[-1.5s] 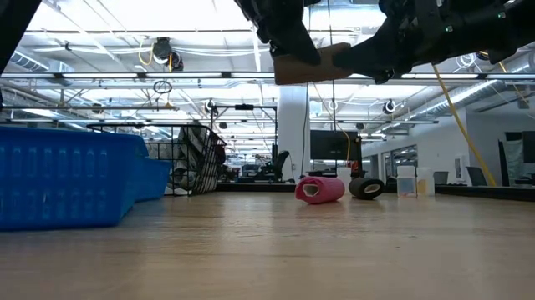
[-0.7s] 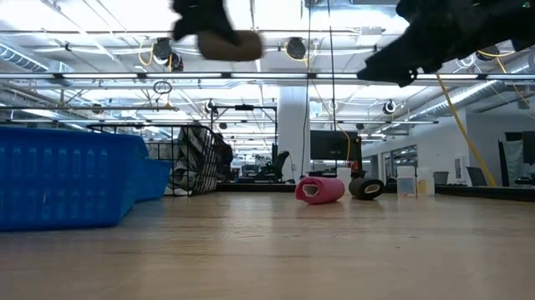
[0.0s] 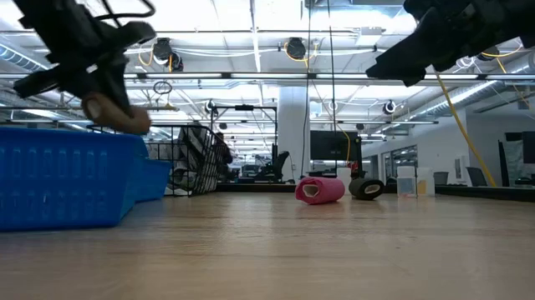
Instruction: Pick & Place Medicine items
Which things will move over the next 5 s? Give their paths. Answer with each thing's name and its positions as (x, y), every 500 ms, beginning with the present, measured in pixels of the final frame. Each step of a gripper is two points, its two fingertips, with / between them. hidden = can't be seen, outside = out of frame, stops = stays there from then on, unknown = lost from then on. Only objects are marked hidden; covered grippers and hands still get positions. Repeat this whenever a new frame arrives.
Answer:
robot's left gripper: (126, 122)/(132, 119) (103, 150)/(111, 148) (98, 160)/(106, 159) (96, 172)/(104, 172) (85, 182)/(94, 183) (74, 183)/(99, 185) (72, 175)/(101, 176) (110, 132)/(134, 125) (176, 16)/outside (194, 22)/(199, 6) (192, 47)/(193, 28)
robot's right gripper: (373, 74)/(367, 82) (373, 70)/(366, 79) (373, 71)/(366, 79) (373, 72)/(367, 80) (373, 72)/(367, 80) (374, 74)/(367, 81) (374, 73)/(367, 81) (379, 87)/(372, 93) (386, 99)/(379, 106) (360, 92)/(361, 98) (357, 173)/(371, 173)

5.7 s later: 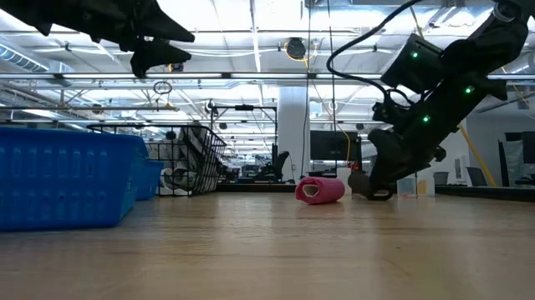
black bandage roll: (369, 186) (363, 188) (364, 189) (363, 189) (362, 188) (359, 188) (358, 188) (357, 188) (356, 188) (345, 168) (342, 120)
robot's left gripper: (194, 56)/(196, 38) (193, 58)/(196, 40) (195, 62)/(198, 45) (200, 72)/(204, 56) (200, 71)/(205, 55) (201, 70)/(205, 54) (201, 70)/(205, 54) (201, 70)/(205, 54) (201, 70)/(205, 54) (201, 70)/(205, 54) (209, 53)/(213, 34)
robot's right gripper: (377, 195)/(389, 192) (381, 175)/(393, 175) (367, 179)/(386, 184) (358, 194)/(376, 196) (363, 199)/(376, 198) (367, 181)/(378, 182) (353, 166)/(369, 169) (346, 192)/(366, 194) (352, 193)/(367, 194) (350, 184)/(355, 184) (354, 87)/(352, 91)

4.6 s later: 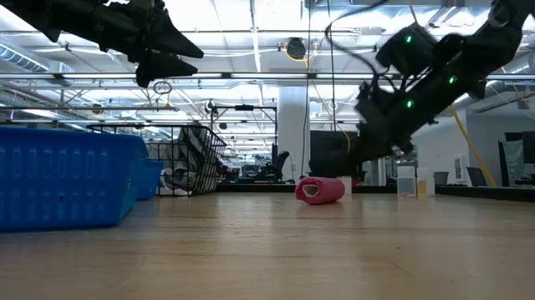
black bandage roll: (342, 163) (342, 109) (343, 55) (343, 20) (343, 17) (337, 25) (334, 28) (331, 28) (328, 18) (324, 8) (328, 12)
robot's left gripper: (201, 70)/(205, 54) (217, 45)/(220, 25) (281, 41)/(281, 17) (319, 29)/outside (319, 25)/outside (322, 28)/(318, 3) (318, 24)/(317, 19) (315, 20)/(315, 16) (310, 1)/outside (311, 4)/outside (312, 7)/(312, 2)
robot's right gripper: (346, 170)/(348, 171) (358, 78)/(356, 82) (363, 51)/(359, 57) (372, 43)/(367, 49) (372, 31)/(367, 37) (357, 45)/(353, 50) (358, 43)/(352, 52) (367, 44)/(362, 53) (374, 59)/(369, 67) (360, 44)/(356, 54) (354, 9)/(345, 35)

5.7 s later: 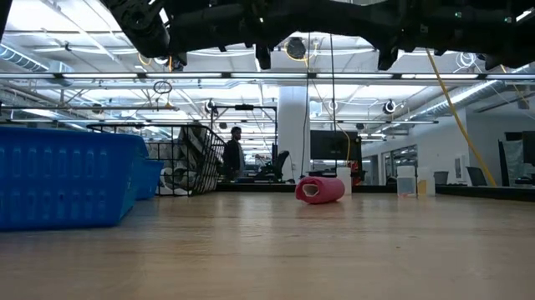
black bandage roll: (333, 17) (330, 31) (328, 45) (325, 59) (325, 60) (309, 39) (212, 77) (116, 114) hidden hidden hidden
robot's left gripper: (314, 12)/(313, 4) (277, 41)/(282, 18) (315, 35)/(317, 10) (328, 73)/(331, 56) (332, 66)/(334, 54) (315, 42)/(317, 39) (205, 57)/(208, 54) (118, 119)/(123, 117) (88, 162)/(95, 162) (84, 171)/(90, 171) (78, 172)/(107, 173)
robot's right gripper: (343, 31)/(342, 34) (342, 54)/(341, 57) (342, 62)/(341, 64) (343, 65)/(342, 68) (343, 67)/(342, 69) (358, 43)/(353, 58) (385, 48)/(376, 66) (385, 52)/(376, 68) stops

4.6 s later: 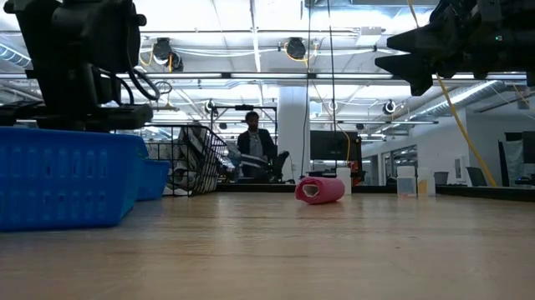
blue plastic basket: (69, 178) (69, 178) (69, 178) (69, 178) (63, 178) (56, 178) (51, 178) (56, 178) (61, 178) stops
robot's left gripper: (87, 172)/(94, 172) (77, 170)/(108, 172) (101, 131)/(130, 124) (88, 93)/(98, 36) (5, 161)/(24, 139) outside (33, 163)/(55, 166) (54, 162)/(81, 165) (66, 163)/(96, 163) (67, 153)/(96, 151) (126, 101)/(148, 87)

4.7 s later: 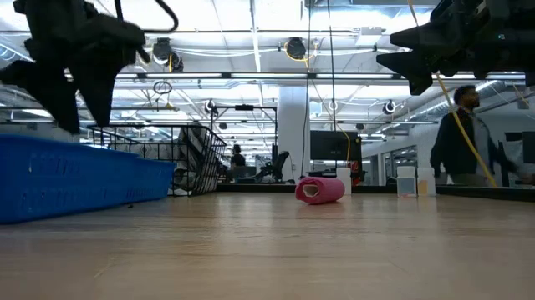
pink bandage roll: (319, 190) (319, 190) (319, 190) (312, 190) (304, 190) (300, 181) (310, 136) (318, 97) (315, 87) (311, 79) (303, 58)
robot's left gripper: (77, 137)/(105, 130) (158, 83)/(179, 67) (241, 43)/(248, 23) (236, 83)/(244, 64) (234, 86)/(244, 69) (234, 87)/(244, 69) (235, 85)/(245, 66) (271, 58)/(274, 43) (301, 68)/(306, 54) (302, 67)/(303, 64) (291, 49)/(292, 45)
robot's right gripper: (388, 50)/(378, 66) (384, 44)/(375, 61) (348, 109)/(344, 114) (342, 195)/(333, 182) (326, 191)/(314, 179) (318, 220)/(306, 205) (311, 161)/(310, 160) (317, 103)/(316, 106) (316, 96)/(315, 99) (318, 93)/(316, 98) (373, 91)/(370, 98)

